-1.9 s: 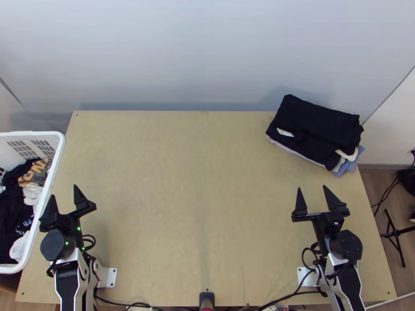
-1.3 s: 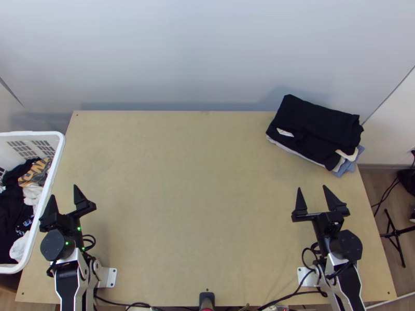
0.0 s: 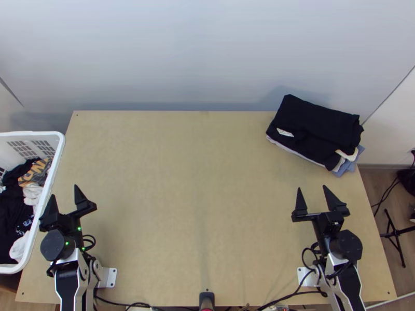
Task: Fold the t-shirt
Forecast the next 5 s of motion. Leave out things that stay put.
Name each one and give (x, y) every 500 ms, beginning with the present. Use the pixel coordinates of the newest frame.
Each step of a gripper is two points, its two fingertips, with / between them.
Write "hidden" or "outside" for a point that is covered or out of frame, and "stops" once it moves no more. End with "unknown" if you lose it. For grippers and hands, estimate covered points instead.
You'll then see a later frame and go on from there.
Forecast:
white t-shirt: (32, 195) (32, 195) (32, 195) (32, 195) (32, 195) (31, 197) (26, 198) (18, 178) (67, 149) (113, 178) (154, 191)
robot's left gripper: (58, 195)/(81, 186) (19, 175)/(50, 164) outside/(20, 174) (8, 203)/(26, 188) (28, 209)/(40, 193) (42, 203)/(45, 199) (4, 175)/(4, 175) outside (70, 103)/(70, 103) (181, 152)/(181, 152) (258, 181)/(258, 181)

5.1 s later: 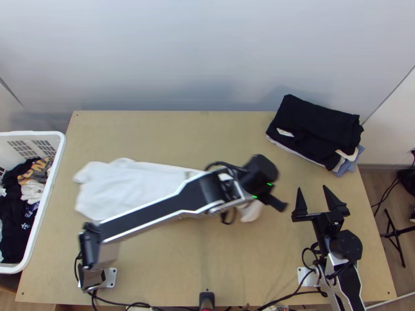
white t-shirt: (162, 192) (198, 201) stops
robot's left gripper: (273, 183)/(273, 183) (302, 182)/(327, 201) (219, 94)/(248, 98) (100, 98)/(127, 95) (45, 153)/(73, 143) (43, 180)/(70, 168) (56, 180)/(81, 170) (57, 179)/(81, 169) (57, 184)/(81, 174) stops
robot's right gripper: (296, 188)/(323, 185) (296, 188)/(323, 185) (296, 188)/(323, 185) (296, 188)/(323, 185) (296, 188)/(322, 185) (283, 193)/(308, 186) (272, 192)/(297, 177) (208, 180)/(230, 161) (170, 188)/(194, 178) (173, 189)/(190, 183) (170, 187)/(186, 182)

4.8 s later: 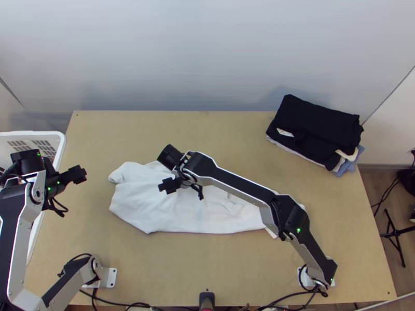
white t-shirt: (198, 201) (198, 201) (199, 201) (203, 198) (211, 196) (218, 194) (220, 193) stops
robot's left gripper: (56, 185)/(81, 174) (56, 184)/(80, 174) (56, 183)/(80, 173) (57, 183)/(81, 172) (72, 179)/(96, 171) (92, 178)/(114, 172) (107, 166)/(125, 160) (111, 167)/(121, 157) (116, 178)/(123, 169) (119, 179)/(126, 172) (122, 176)/(128, 170)
robot's right gripper: (171, 187)/(187, 181) (171, 190)/(186, 185) (174, 192)/(180, 189) (190, 173)/(190, 173) (226, 162)/(227, 162) (251, 162)/(251, 162) (260, 163)/(261, 163) (265, 162)/(265, 162) stops

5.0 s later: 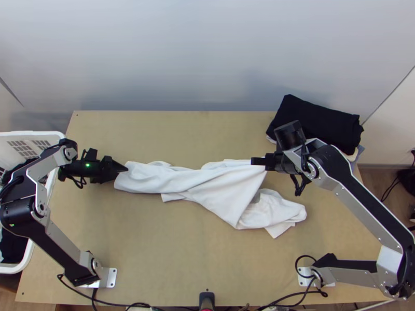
white t-shirt: (221, 193) (221, 192) (213, 178) (206, 148) (204, 142) (204, 158) (204, 173) (201, 120) (209, 57) (213, 141) (221, 193)
robot's left gripper: (122, 176)/(128, 170) (125, 172)/(125, 172) (111, 151)/(111, 151) (77, 108)/(77, 108) (15, 83)/(15, 83) outside outside (46, 64)/(46, 64) (44, 36)/(44, 36) outside outside
robot's right gripper: (266, 162)/(267, 162) (267, 160)/(267, 160) (275, 138)/(275, 138) (301, 91)/(302, 91) (409, 36)/(409, 37) outside outside (321, 29)/(321, 29) outside outside outside

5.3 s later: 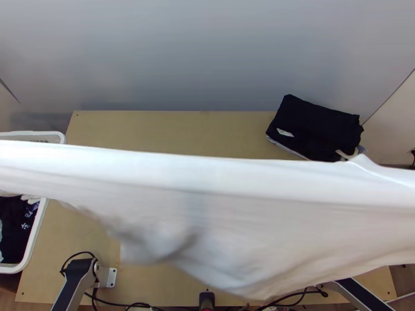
white t-shirt: (227, 214) (224, 224) (208, 275) (208, 273) (199, 235) (200, 219) (204, 210) (204, 202) (202, 195) (197, 186) (195, 180)
robot's left gripper: outside outside outside outside (9, 157)/(9, 157) (71, 147)/(71, 147) (99, 130)/(99, 130) (112, 125)/(112, 125) (112, 118)/(112, 118) (109, 112)/(109, 112) (109, 110)/(109, 110)
robot's right gripper: outside outside outside outside (376, 181)/(376, 181) (287, 167)/(287, 167) (288, 126)/(288, 126) (283, 123)/(284, 123) (277, 125)/(277, 125) (268, 117)/(268, 117) (262, 103)/(262, 103)

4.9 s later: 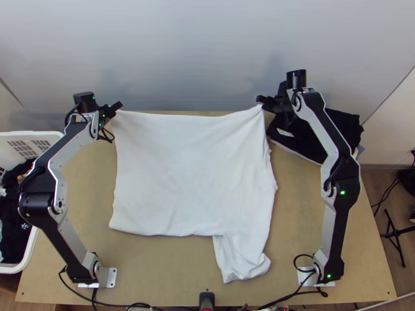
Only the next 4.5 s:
robot's left gripper: (109, 110)/(109, 110) (101, 108)/(115, 99) (91, 103)/(108, 92) (87, 138)/(109, 132) (81, 174)/(105, 173) (80, 187)/(104, 185) (80, 190)/(105, 187) (80, 199)/(104, 198) (92, 222)/(112, 224) (105, 215)/(118, 216)
robot's right gripper: (262, 106)/(263, 106) (254, 96)/(269, 100) (274, 83)/(297, 89) (288, 167)/(310, 176) (276, 238)/(303, 244) (262, 233)/(275, 236) (260, 228)/(268, 229) (261, 228)/(263, 228) (258, 224)/(259, 224) (257, 222)/(257, 222)

